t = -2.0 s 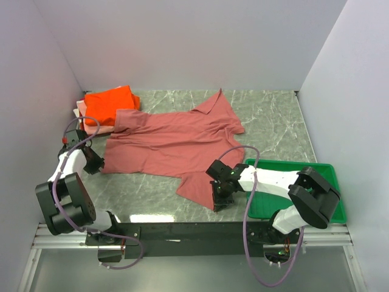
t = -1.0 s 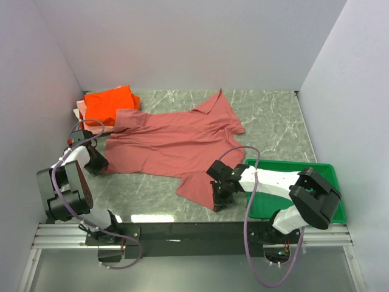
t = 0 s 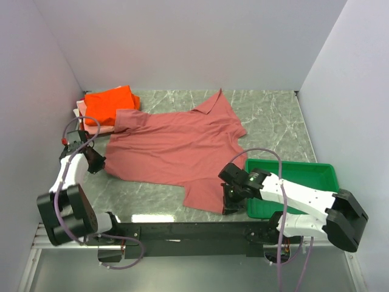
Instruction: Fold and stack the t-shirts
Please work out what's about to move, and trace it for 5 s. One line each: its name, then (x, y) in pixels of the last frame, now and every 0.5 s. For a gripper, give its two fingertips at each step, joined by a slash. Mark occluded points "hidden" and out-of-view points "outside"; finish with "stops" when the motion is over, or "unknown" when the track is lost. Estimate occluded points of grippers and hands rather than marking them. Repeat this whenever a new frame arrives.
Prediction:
dusty red t-shirt: (182, 150) (182, 154) (182, 155) (181, 152) (180, 143) (180, 141) stops
robot's left gripper: (103, 166)/(103, 166) (103, 171)/(103, 171) (105, 174)/(105, 174) (110, 164)/(110, 164) (112, 147)/(112, 147) (111, 141)/(111, 141) (112, 140)/(112, 140) (113, 143)/(114, 141) (108, 139)/(117, 132) (134, 144)/(142, 138) (135, 150)/(143, 144)
robot's right gripper: (224, 214)/(224, 214) (232, 219)/(232, 219) (233, 214)/(233, 214) (230, 181)/(230, 181) (229, 156)/(229, 156) (234, 146)/(234, 146) (237, 148)/(237, 148) (233, 141)/(233, 141) (225, 141)/(235, 142) (213, 166)/(222, 166) (210, 165)/(220, 165)

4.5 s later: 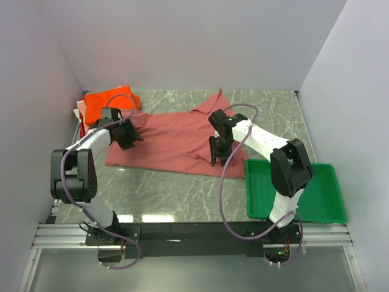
dusty red t-shirt: (180, 140) (180, 140) (180, 140) (180, 140) (180, 140) (180, 140) (180, 142) (179, 148) (178, 152) stops
robot's left gripper: (134, 145)/(143, 139) (135, 150)/(143, 144) (135, 155)/(143, 149) (135, 158)/(143, 153) (135, 160)/(143, 154) (134, 160)/(142, 155) (133, 162)/(142, 156) (129, 178)/(137, 170) (127, 172)/(135, 164) (132, 167)/(139, 160) (131, 176)/(135, 169)
robot's right gripper: (213, 166)/(221, 166) (210, 164)/(220, 165) (211, 154)/(214, 154) (211, 148)/(211, 148) (205, 143)/(210, 143) (207, 143)/(218, 143) (215, 165)/(226, 165) (215, 179)/(225, 180) (208, 175)/(219, 175) (212, 179)/(223, 179) (211, 185)/(222, 186)

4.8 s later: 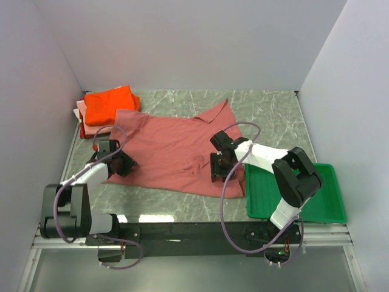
dusty red t-shirt: (177, 153) (176, 158) (176, 163) (174, 165) (174, 170) (172, 174) stops
robot's left gripper: (132, 170)/(137, 164) (130, 186)/(135, 179) (123, 161)/(130, 152) (125, 167)/(131, 158) (118, 177)/(120, 168) (117, 184)/(119, 174) (99, 146)/(104, 137) (106, 142)/(112, 136) (108, 138)/(115, 133) (111, 137)/(118, 132) (113, 136)/(119, 131)
robot's right gripper: (212, 181)/(222, 182) (209, 195)/(220, 196) (206, 181)/(219, 181) (197, 182)/(209, 182) (199, 188)/(210, 189) (204, 197)/(216, 198) (208, 152)/(221, 154) (217, 123)/(226, 126) (217, 111)/(224, 114) (217, 112)/(223, 115) (219, 115)/(223, 117)

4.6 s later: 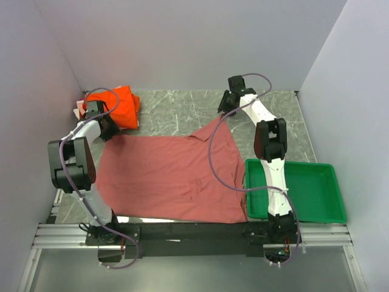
dusty red t-shirt: (172, 175) (172, 175) (172, 175) (172, 175) (172, 175) (172, 175) (174, 171) (175, 166) (174, 169) (173, 174) (173, 179)
robot's left gripper: (112, 137)/(118, 132) (113, 136)/(119, 132) (113, 139)/(117, 136) (111, 137)/(115, 134) (110, 136)/(113, 133) (111, 135)/(111, 135) (113, 130)/(113, 130) (114, 125)/(114, 125) (111, 128)/(111, 128) (107, 134)/(107, 134) (103, 143)/(103, 143)
robot's right gripper: (218, 112)/(224, 115) (220, 116)/(221, 116) (224, 120)/(224, 120) (224, 121)/(224, 121) (225, 122)/(225, 122) (225, 119)/(225, 119) (225, 104)/(225, 104) (228, 101)/(228, 101) (229, 122)/(229, 122) (232, 139)/(232, 139) (233, 156)/(233, 156)

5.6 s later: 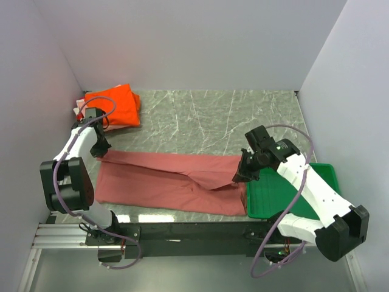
robot's left gripper: (100, 156)/(100, 156) (90, 163)/(101, 157) (118, 150)/(127, 146) (123, 155)/(132, 150) (123, 156)/(132, 151) (123, 156)/(132, 151) (123, 156)/(132, 151) (123, 158)/(132, 153) (124, 160)/(133, 156) stops
robot's right gripper: (233, 181)/(233, 181) (234, 187)/(241, 189) (207, 183)/(214, 182) (195, 199)/(203, 196) (201, 201)/(206, 199) (205, 192)/(206, 192) (203, 179)/(210, 178) (189, 196)/(194, 194) (190, 201)/(196, 198) (203, 191)/(209, 189) (207, 189)/(207, 189)

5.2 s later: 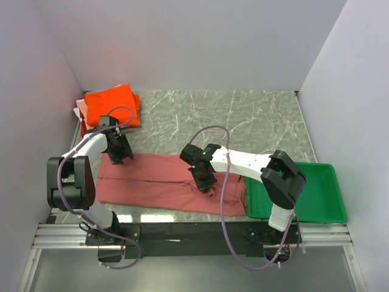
dusty red t-shirt: (172, 182) (172, 183) (172, 183) (172, 181) (171, 169) (170, 162) stops
robot's left gripper: (124, 162)/(133, 158) (123, 163)/(133, 159) (123, 164)/(133, 160) (122, 167)/(131, 162) (121, 166)/(130, 161) (127, 160)/(136, 156) (132, 169)/(141, 164) (137, 170)/(145, 166) (151, 179)/(159, 175) (159, 189)/(168, 183) (149, 184)/(159, 178)
robot's right gripper: (204, 192)/(204, 192) (192, 201)/(195, 200) (198, 183)/(208, 182) (217, 184)/(227, 185) (213, 151)/(222, 152) (208, 129)/(217, 131) (218, 156)/(227, 157) (217, 155)/(226, 157) (215, 134)/(223, 136) (211, 128)/(218, 131) (211, 121)/(219, 124)

